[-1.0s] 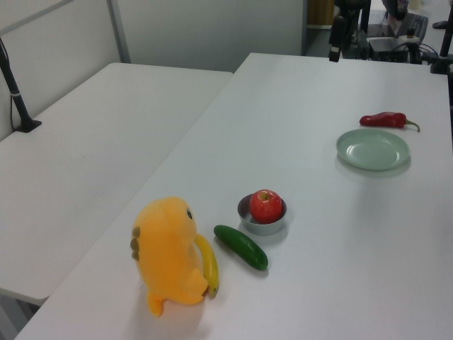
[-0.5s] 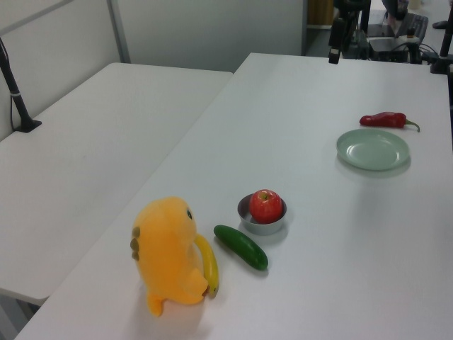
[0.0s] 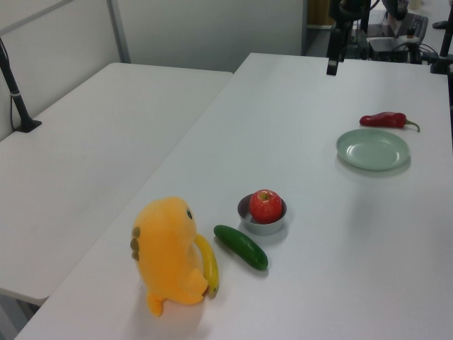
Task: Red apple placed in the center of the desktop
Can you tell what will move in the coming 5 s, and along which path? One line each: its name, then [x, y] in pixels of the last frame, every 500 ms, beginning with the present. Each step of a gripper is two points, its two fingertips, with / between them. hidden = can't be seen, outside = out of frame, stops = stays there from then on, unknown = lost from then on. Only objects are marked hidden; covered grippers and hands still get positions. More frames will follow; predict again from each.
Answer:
red apple: [265, 207] [265, 207] [265, 207] [265, 207] [265, 207] [265, 206] [264, 206] [263, 198] [270, 174] [284, 135] [296, 108]
gripper: [339, 61]/[331, 73] [318, 94]/[312, 109] [297, 130]/[292, 147] [272, 166]/[268, 184] [262, 186]/[260, 206] [262, 188]/[261, 209] [261, 193]/[261, 209] [259, 187]/[259, 203] [267, 158]/[266, 174] [284, 115]/[281, 129] [294, 94]/[292, 106]

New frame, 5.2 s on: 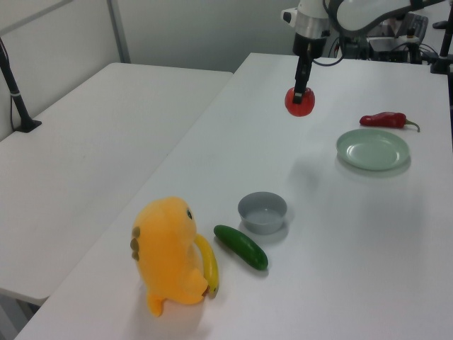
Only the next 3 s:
red apple: [299, 101] [312, 112] [309, 129] [306, 137] stops
gripper: [298, 90]/[296, 102] [312, 102]/[309, 112] [308, 120]/[304, 130] [307, 125]/[302, 136] [308, 115]/[299, 127] [314, 79]/[300, 88] [349, 39]/[332, 45]

